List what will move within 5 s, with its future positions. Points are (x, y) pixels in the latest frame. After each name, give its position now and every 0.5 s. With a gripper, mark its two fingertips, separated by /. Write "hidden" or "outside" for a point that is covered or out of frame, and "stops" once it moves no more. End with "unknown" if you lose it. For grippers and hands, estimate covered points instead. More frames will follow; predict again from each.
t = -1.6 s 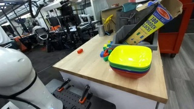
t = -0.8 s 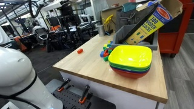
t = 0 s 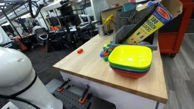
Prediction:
gripper: (79, 32)/(70, 32) (80, 32)/(71, 33) (86, 33)/(77, 34) (90, 36)/(81, 37) (93, 38)/(84, 38) (97, 40)/(88, 41) (101, 43)/(93, 44) (104, 47)/(95, 47) (104, 48)/(95, 48) (103, 49)/(95, 49) (103, 49)/(94, 49)

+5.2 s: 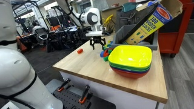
gripper: (103, 49)/(94, 49) (100, 51)/(92, 51) (95, 50)/(87, 49) (100, 40)/(91, 41) (101, 37)/(92, 38) (101, 38)/(92, 39) (100, 38)/(92, 39) (101, 42)/(92, 43) (103, 44)/(94, 45) (105, 46)/(97, 47) (106, 48)/(99, 49)

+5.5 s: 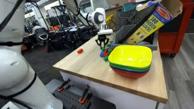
green arch block: (103, 49) (101, 48) (96, 48) (91, 47) (87, 48) (84, 49) (83, 50) stops
gripper: (104, 49)/(101, 49) (103, 48)/(100, 49) (99, 47)/(96, 47) (94, 46)/(91, 46) (89, 47)/(87, 47) (87, 48)/(84, 48) (86, 49)/(84, 49) (86, 50)/(84, 50) stops

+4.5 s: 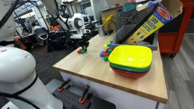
gripper: (86, 51)/(84, 50) (87, 51)/(83, 51) (86, 52)/(83, 51) (86, 52)/(84, 51) (86, 51)/(83, 51) (88, 48)/(82, 48) (86, 44)/(80, 43) (80, 44)/(73, 43) (77, 45)/(70, 44) (77, 48)/(69, 47) (76, 49)/(68, 48)

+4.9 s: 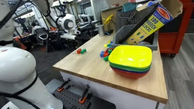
gripper: (76, 49)/(68, 48) (76, 49)/(69, 48) (77, 49)/(70, 49) (79, 49)/(72, 49) (80, 49)/(72, 49) (80, 49)/(73, 49) (80, 49)/(73, 50) (80, 49)/(73, 50) (81, 49)/(73, 50) (81, 46)/(73, 45) (92, 40)/(85, 40)

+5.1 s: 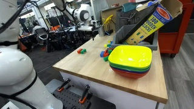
gripper: (93, 40)/(86, 39) (98, 39)/(91, 38) (97, 37)/(89, 37) (100, 41)/(92, 42) (103, 47)/(95, 47) (104, 52)/(96, 52) (104, 53)/(96, 53) (98, 51)/(91, 50) (99, 46)/(91, 46) (101, 47)/(93, 46) (100, 50)/(93, 49)

